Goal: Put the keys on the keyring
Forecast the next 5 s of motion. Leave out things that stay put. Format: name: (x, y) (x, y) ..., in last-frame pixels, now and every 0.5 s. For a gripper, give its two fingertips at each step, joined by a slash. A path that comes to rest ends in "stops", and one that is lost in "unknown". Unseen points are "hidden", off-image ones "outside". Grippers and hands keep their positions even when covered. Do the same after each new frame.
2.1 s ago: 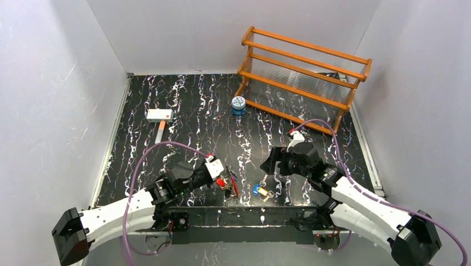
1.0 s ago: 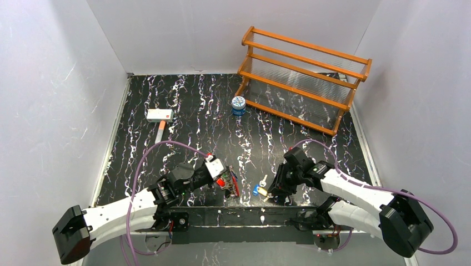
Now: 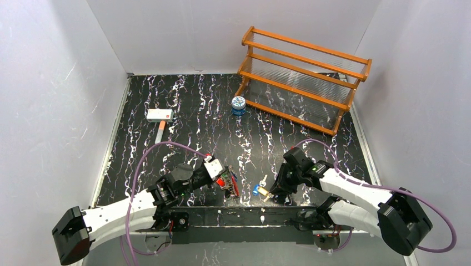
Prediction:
key with yellow tag: (266, 194) (263, 191) (263, 191) (263, 191) hidden hidden hidden hidden (252, 176) (249, 163) (246, 164)
robot's right gripper: (270, 191)/(274, 192) (267, 189)/(270, 191) (268, 188)/(272, 189) (266, 183)/(271, 183) (263, 192)/(268, 190) (266, 193)/(269, 191) (266, 194)/(270, 192) (267, 191)/(267, 191) (255, 174)/(255, 174) (251, 158)/(251, 158) (247, 161)/(247, 161)

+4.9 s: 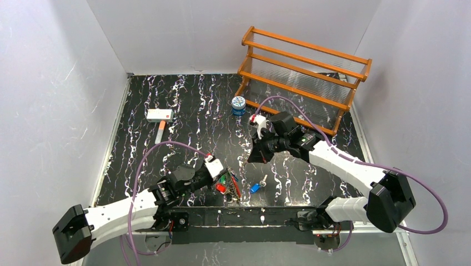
key with yellow tag: (248, 163) (236, 170) (233, 174) (232, 177) (232, 179) (232, 181) (232, 182) stops
robot's right gripper: (248, 160)/(248, 160) (238, 165)/(238, 165) (235, 171)/(235, 171) (233, 172)/(233, 172) (236, 169)/(236, 169) (235, 170)/(238, 164) (239, 169)/(243, 158) (239, 174)/(240, 162) (235, 177)/(235, 171) (235, 175)/(235, 174) (236, 171)/(236, 171)

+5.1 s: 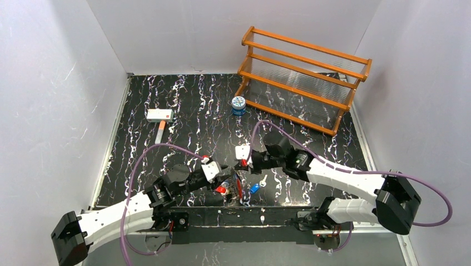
key with yellow tag: (231, 186) (227, 192) stops
robot's right gripper: (234, 168)/(234, 168) (235, 171)/(235, 171) (234, 174)/(234, 174) (233, 174)/(233, 174) (233, 174)/(233, 174) (233, 177)/(232, 170) (238, 170)/(238, 159) (238, 172)/(237, 167) (236, 173)/(236, 171) stops

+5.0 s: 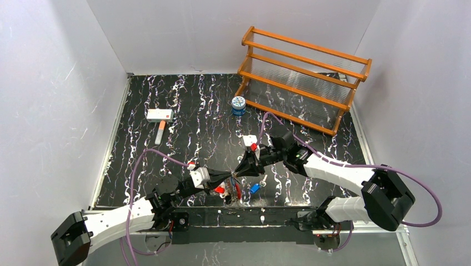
keyring with red handle and tagged keys: (231, 188) (232, 188) (232, 189) (233, 188) (232, 190) (232, 192) (231, 193) (231, 193) (231, 193) (231, 192) (236, 178)
key with yellow tag: (224, 194) (224, 194) (223, 195) (224, 194) (223, 195) (222, 196) (222, 196) (222, 196) (222, 196) (224, 193) (234, 176)
robot's right gripper: (236, 176)/(235, 171) (233, 175)/(232, 170) (234, 174)/(234, 174) (239, 170)/(239, 170) (239, 173)/(239, 173) (238, 175)/(238, 175) (238, 175)/(238, 175) (238, 174)/(238, 174) (238, 176)/(238, 174) (240, 170)/(240, 162) (240, 175)/(238, 165)

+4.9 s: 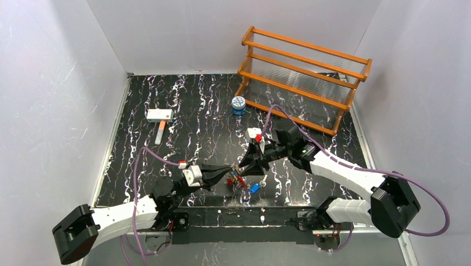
key with yellow tag: (235, 175) (232, 182) (230, 187) stops
robot's right gripper: (240, 175)/(238, 166) (239, 173)/(238, 163) (239, 169)/(238, 164) (238, 166)/(238, 166) (237, 167)/(237, 167) (236, 171)/(236, 167) (241, 169)/(239, 160) (235, 171)/(233, 165) stops

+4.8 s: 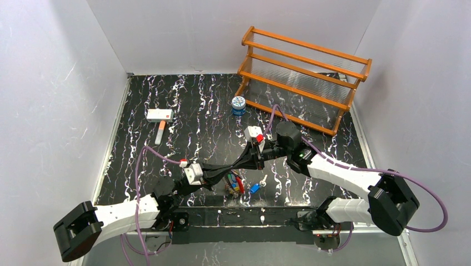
keyring with red handle and tagged keys: (234, 183) (233, 183) (233, 184) (232, 187) (230, 189) (229, 191) (228, 191) (228, 191) (235, 182) (231, 181) (231, 179)
key with yellow tag: (232, 189) (230, 189) (229, 189) (228, 191) (226, 194) (224, 196) (224, 196) (223, 195) (234, 185) (229, 188) (230, 185)
robot's left gripper: (233, 167)/(233, 167) (233, 166)/(233, 166) (231, 165)/(233, 167) (230, 164)/(234, 171) (232, 171)/(234, 177) (236, 176)/(236, 177) (237, 176)/(237, 176) (235, 175)/(235, 175) (229, 164)/(229, 164) stops
robot's right gripper: (232, 168)/(232, 166) (233, 169)/(232, 166) (232, 167)/(232, 167) (238, 168)/(238, 168) (236, 172)/(236, 172) (235, 174)/(235, 174) (235, 175)/(235, 175) (234, 173)/(234, 165) (234, 176)/(234, 164) (234, 171)/(235, 157) (234, 162)/(234, 161)

